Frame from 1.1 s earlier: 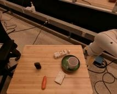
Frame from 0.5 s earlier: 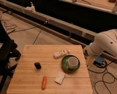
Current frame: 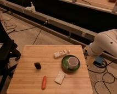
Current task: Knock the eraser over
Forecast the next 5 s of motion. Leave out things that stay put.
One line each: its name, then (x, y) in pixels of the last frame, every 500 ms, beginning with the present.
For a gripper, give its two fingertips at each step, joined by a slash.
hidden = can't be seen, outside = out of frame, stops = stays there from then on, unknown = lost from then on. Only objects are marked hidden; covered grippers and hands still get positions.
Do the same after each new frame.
robot's right gripper: (87, 64)/(86, 49) (87, 63)/(86, 51) (86, 58)/(86, 55) (81, 55)/(81, 54) (77, 56)/(77, 55) (70, 60)/(70, 59) (70, 60)/(70, 59) (65, 61)/(65, 60) (57, 63)/(57, 62) (52, 64)/(52, 63) (49, 63)/(49, 63)

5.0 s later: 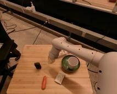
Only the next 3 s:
black rectangular eraser: (38, 66) (38, 66) (38, 66) (38, 66) (38, 66) (35, 67) (29, 70)
robot's right gripper: (49, 63)/(49, 63) (47, 64)/(47, 63) (47, 64)/(47, 64) (45, 65)/(45, 64) (43, 64)/(43, 64) (39, 66)/(39, 65) (35, 68)/(34, 67)

